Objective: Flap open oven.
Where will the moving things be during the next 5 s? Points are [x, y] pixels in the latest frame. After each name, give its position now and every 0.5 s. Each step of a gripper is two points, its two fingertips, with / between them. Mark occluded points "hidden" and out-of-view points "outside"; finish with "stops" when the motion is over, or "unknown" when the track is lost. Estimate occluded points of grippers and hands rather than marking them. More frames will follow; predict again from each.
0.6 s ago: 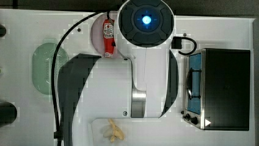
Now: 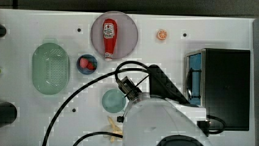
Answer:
blue oven door with black handle: [194, 83] [194, 83] [194, 83] [194, 83] [194, 83] [194, 83] [194, 83] [194, 83] [192, 83] [181, 83] [174, 83]
gripper: [150, 111]/[131, 87] [147, 100]/[140, 90] [157, 99]/[150, 93] [187, 89]/[179, 86] [203, 89]/[195, 87] [210, 84]/[202, 83] [201, 87]/[194, 86] [201, 86]/[195, 86] [197, 83]/[190, 84] [178, 81]/[172, 81] [162, 83]/[157, 84]

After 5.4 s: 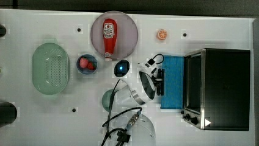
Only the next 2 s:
gripper: [159, 84]/[154, 84] [157, 84]/[152, 84] [151, 80]/[145, 79] [141, 68]/[135, 63] [142, 61]/[135, 53]

